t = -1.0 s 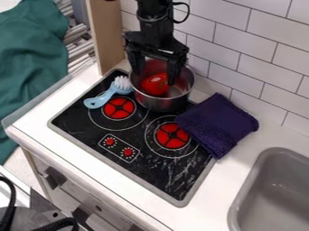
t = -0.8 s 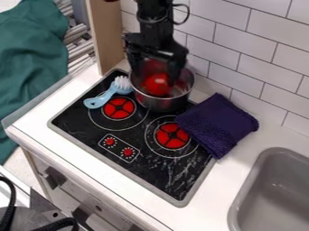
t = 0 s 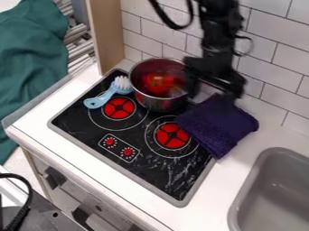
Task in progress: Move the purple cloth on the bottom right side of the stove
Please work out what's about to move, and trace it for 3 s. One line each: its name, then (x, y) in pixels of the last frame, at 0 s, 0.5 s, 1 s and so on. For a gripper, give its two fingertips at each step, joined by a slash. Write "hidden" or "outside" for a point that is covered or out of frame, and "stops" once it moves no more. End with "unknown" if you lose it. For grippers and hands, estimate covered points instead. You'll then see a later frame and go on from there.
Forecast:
purple cloth: (217, 125) (217, 125) (217, 125) (209, 132) (183, 152) (173, 155) (167, 157)
black robot gripper: (192, 97)/(225, 109) (210, 115)/(243, 129) (211, 118)/(241, 133) (201, 125)/(231, 141) (175, 142)/(208, 157) (162, 147)/(195, 163) (154, 150)/(187, 167)

